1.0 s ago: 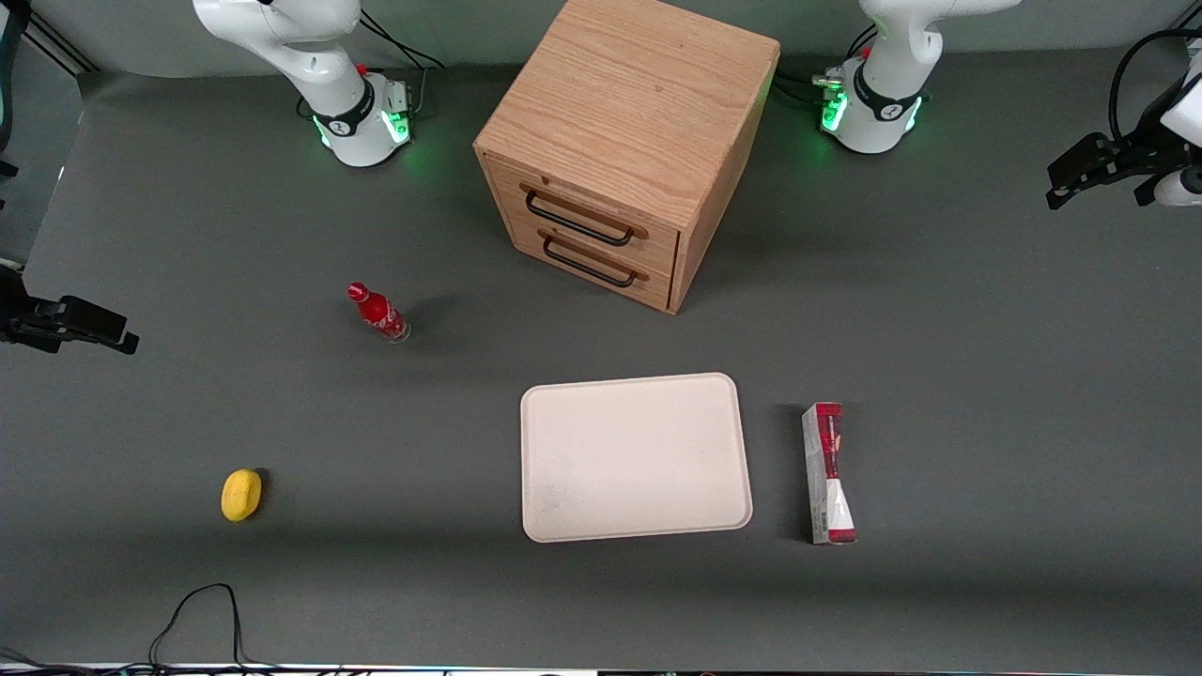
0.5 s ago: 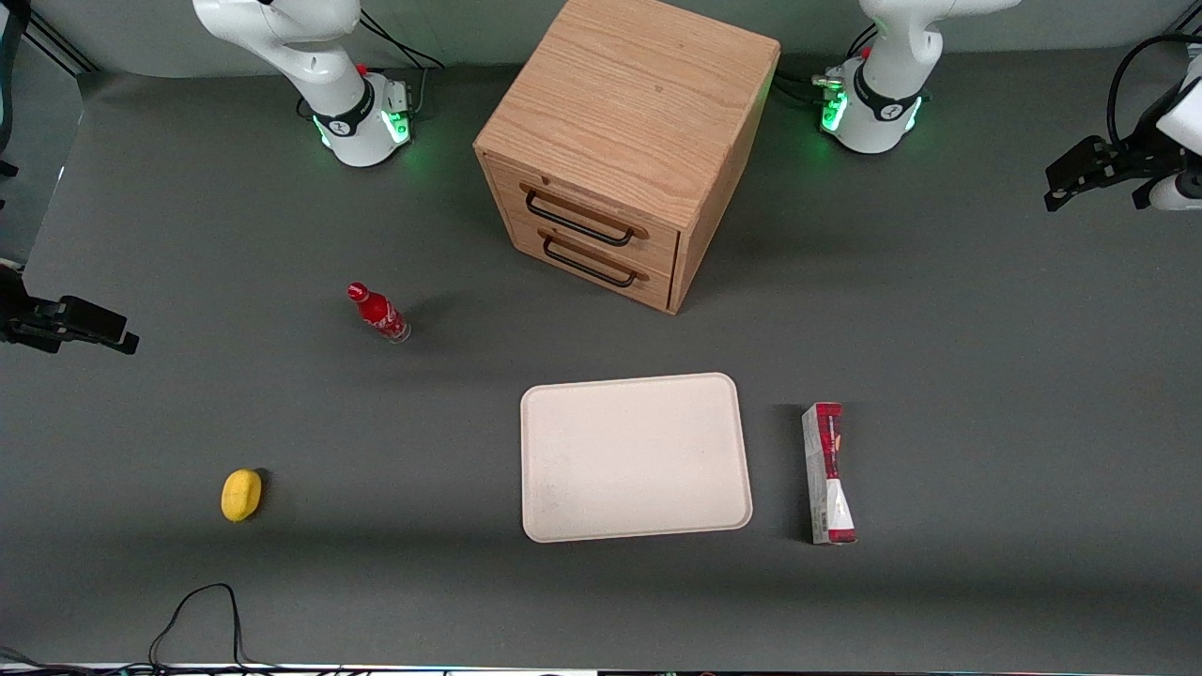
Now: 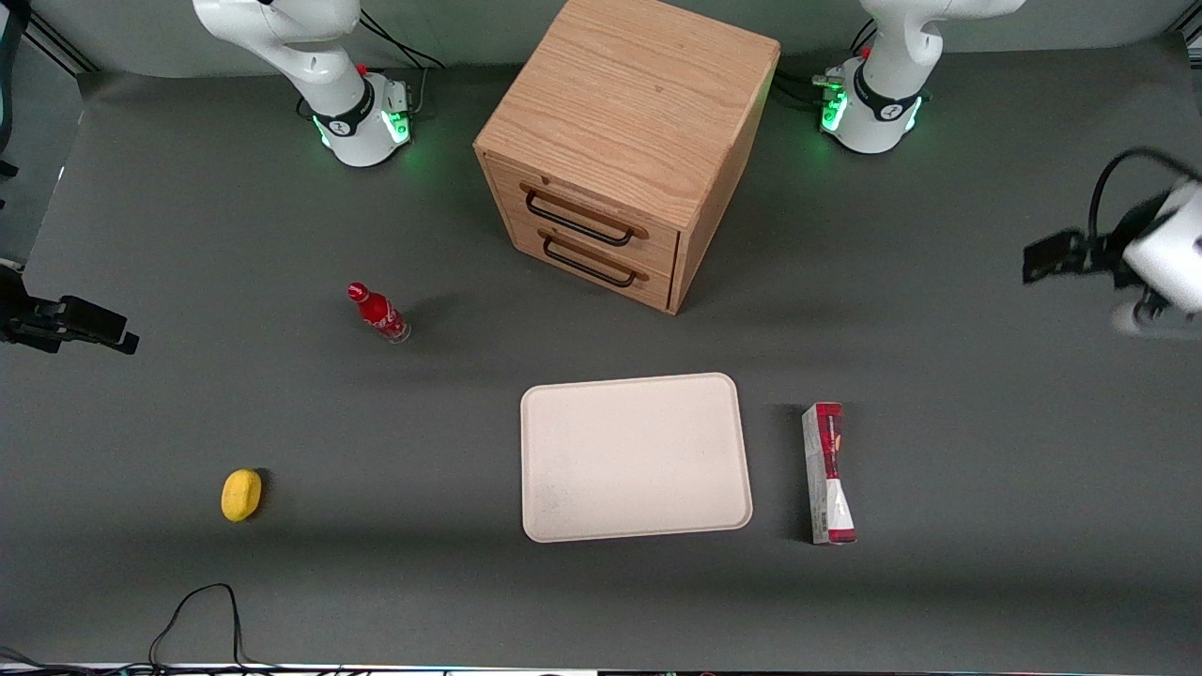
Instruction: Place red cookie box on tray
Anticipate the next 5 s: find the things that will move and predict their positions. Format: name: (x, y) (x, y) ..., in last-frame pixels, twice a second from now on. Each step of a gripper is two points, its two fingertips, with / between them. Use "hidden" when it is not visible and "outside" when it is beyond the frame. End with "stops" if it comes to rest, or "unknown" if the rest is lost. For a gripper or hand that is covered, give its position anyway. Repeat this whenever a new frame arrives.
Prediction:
red cookie box: (828, 473) (828, 473) (828, 473) (828, 473) (828, 473) (833, 471) (848, 458) (874, 434) (847, 428) (758, 445) (739, 454)
gripper: (1028, 271)/(1111, 275) (916, 397)/(990, 403) (843, 456)/(909, 458) (818, 471)/(876, 471) (796, 471)/(848, 468) (815, 468)/(830, 468) (866, 460)/(869, 460) (938, 411)/(941, 412) (838, 419)/(841, 419) (751, 439)/(753, 439) (731, 449)/(733, 449)

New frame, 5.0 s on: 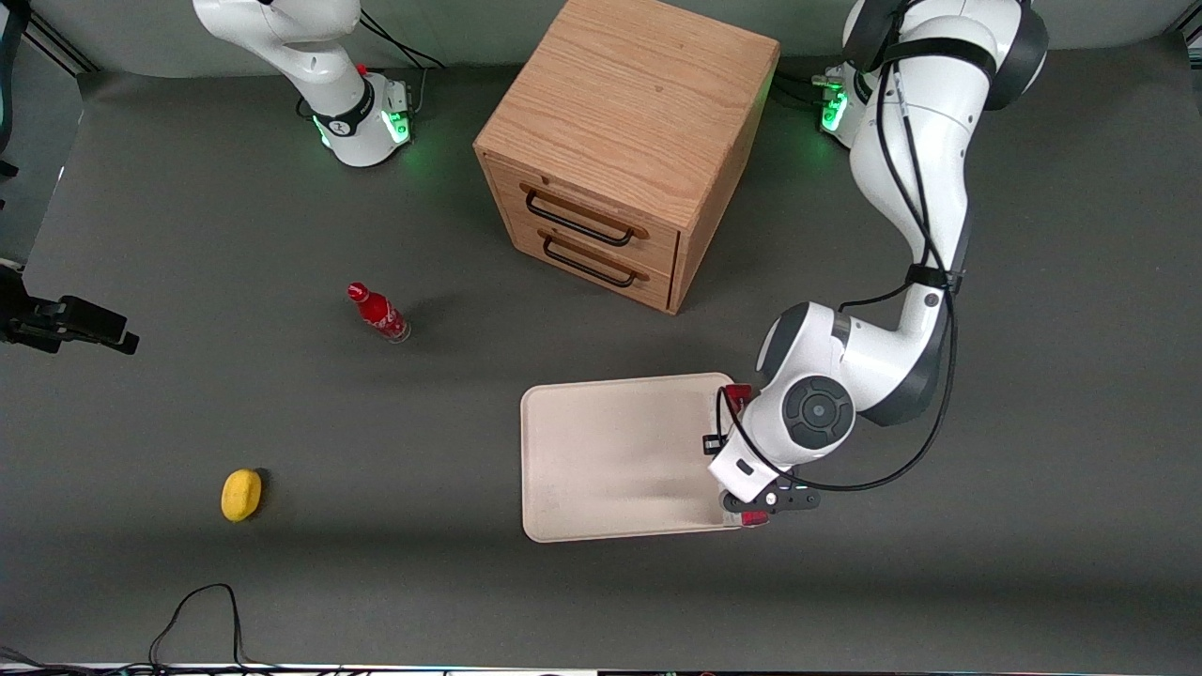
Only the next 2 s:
gripper: (732, 449)/(735, 449) (721, 442)/(723, 442) (711, 448)/(729, 446) (727, 445)/(788, 441) (910, 383)/(980, 375)

